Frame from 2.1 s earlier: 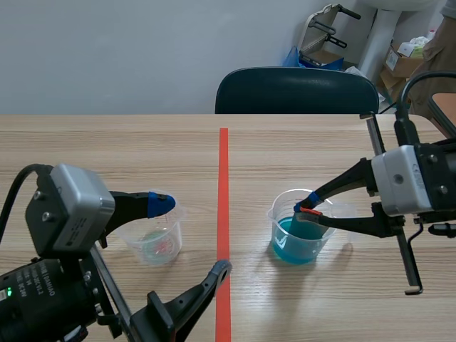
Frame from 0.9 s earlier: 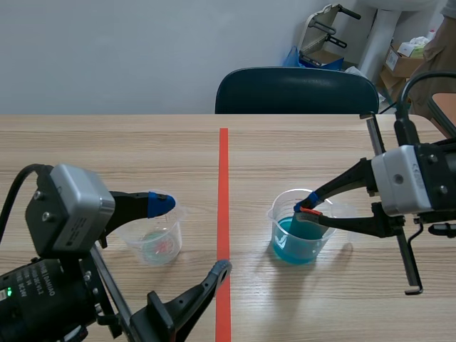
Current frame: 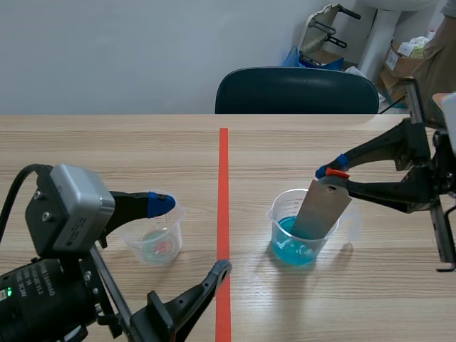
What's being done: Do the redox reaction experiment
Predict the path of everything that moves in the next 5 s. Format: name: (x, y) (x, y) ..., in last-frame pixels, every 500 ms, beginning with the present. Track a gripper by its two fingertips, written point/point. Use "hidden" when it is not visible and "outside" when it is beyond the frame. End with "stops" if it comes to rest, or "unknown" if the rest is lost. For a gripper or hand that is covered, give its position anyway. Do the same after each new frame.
metal plate with red tape tab: (321, 208) (323, 192) (323, 165) (334, 128) (330, 135) stops
robot's right gripper: (328, 172)/(328, 170) (333, 140)/(333, 138) (341, 98)/(340, 96) (345, 55)/(345, 53) (339, 57)/(339, 55) (339, 58)/(339, 56) stops

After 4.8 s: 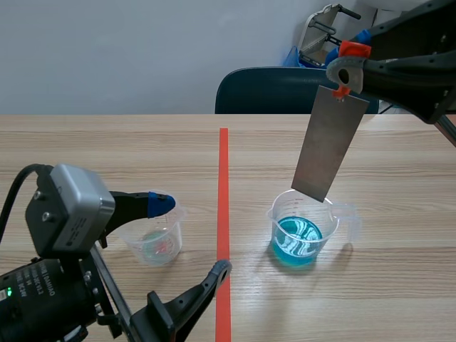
robot's left gripper: (164, 203)/(213, 252) (164, 203)/(213, 252) (166, 205)/(211, 249) (196, 204)/(196, 204) (238, 197)/(238, 197) (259, 187)/(259, 187) (267, 187)/(267, 187) (246, 190)/(246, 190) (159, 234)/(159, 234) (48, 289)/(48, 289) outside

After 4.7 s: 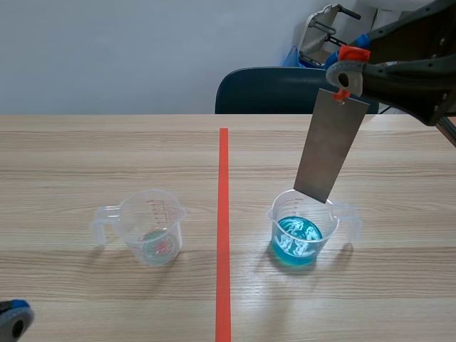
metal plate with red tape tab: (332, 140) (332, 140) (332, 140) (332, 140) (332, 140) (332, 140) (332, 140) (332, 140) (332, 140) (332, 140) (320, 130)
robot's left gripper: (5, 307)/(5, 307) outside outside stops
robot's right gripper: (338, 65)/(338, 63) (338, 65)/(338, 63) (338, 65)/(338, 63) (338, 65)/(338, 63) (338, 65)/(338, 63) (338, 65)/(338, 63) (338, 65)/(338, 63) (338, 65)/(338, 63) (338, 65)/(338, 63) (338, 65)/(338, 63) (329, 68)/(329, 66)

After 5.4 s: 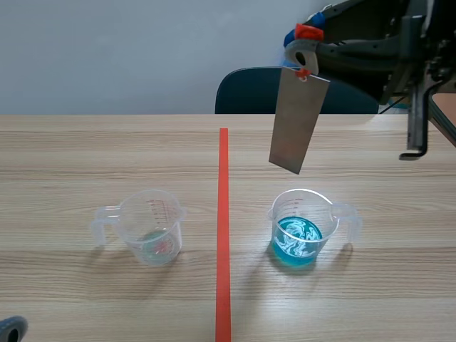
metal plate with red tape tab: (299, 115) (223, 119) (166, 128) (136, 143) (112, 155) stops
robot's right gripper: (291, 45)/(291, 42) (189, 52)/(189, 50) (113, 63)/(113, 60) (56, 85)/(56, 83) (60, 89)/(60, 87) stops

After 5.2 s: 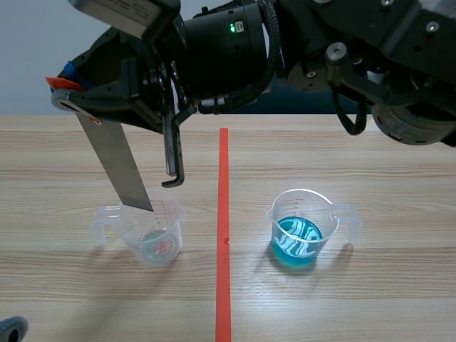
metal plate with red tape tab: (113, 154) (113, 154) (123, 168) (135, 187) (141, 205) (142, 223) (142, 241) stops
robot's right gripper: (60, 89)/(60, 87) (60, 89)/(60, 87) (72, 111)/(72, 109) (103, 149)/(103, 147) (106, 178)/(106, 177) (99, 204)/(94, 173) (94, 246)/(82, 158) stops

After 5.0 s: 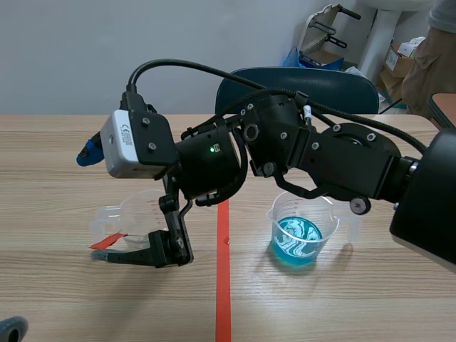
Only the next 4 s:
robot's left gripper: outside outside outside outside outside outside outside/(23, 245) outside/(26, 196) outside/(27, 169)
robot's right gripper: (96, 247)/(84, 159) (96, 247)/(84, 159) (96, 247)/(84, 159) (96, 247)/(84, 159) (110, 218)/(115, 131) (235, 177)/(263, 107) (347, 174)/(397, 120) (359, 167)/(429, 108) (360, 173)/(430, 115)

